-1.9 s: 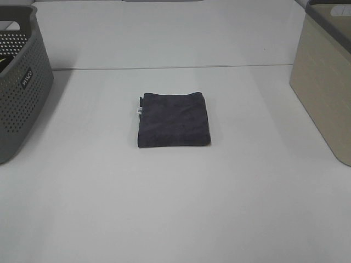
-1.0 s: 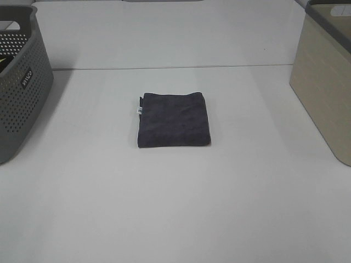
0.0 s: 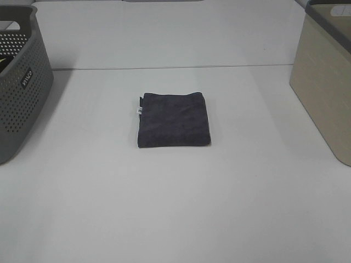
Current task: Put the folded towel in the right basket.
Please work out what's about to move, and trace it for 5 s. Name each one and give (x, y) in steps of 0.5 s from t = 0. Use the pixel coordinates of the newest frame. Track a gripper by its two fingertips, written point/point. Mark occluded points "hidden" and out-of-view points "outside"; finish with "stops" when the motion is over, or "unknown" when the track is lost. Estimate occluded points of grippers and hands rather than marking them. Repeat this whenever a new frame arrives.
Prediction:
black robot gripper: outside outside outside outside outside outside (247, 47)/(284, 45) (213, 96)/(244, 102) (198, 107)/(225, 116) (191, 114)/(208, 119) (190, 112)/(197, 112)

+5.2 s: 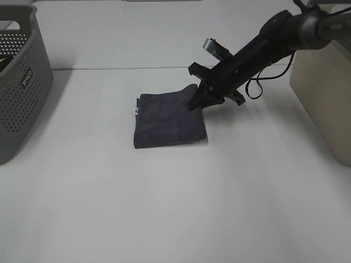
dark folded towel: (170, 118) (203, 63) (304, 0) hidden hidden hidden hidden hidden hidden hidden hidden
black robot gripper: (190, 108)/(196, 108) (202, 45)/(207, 45) outside outside outside outside outside outside outside outside outside

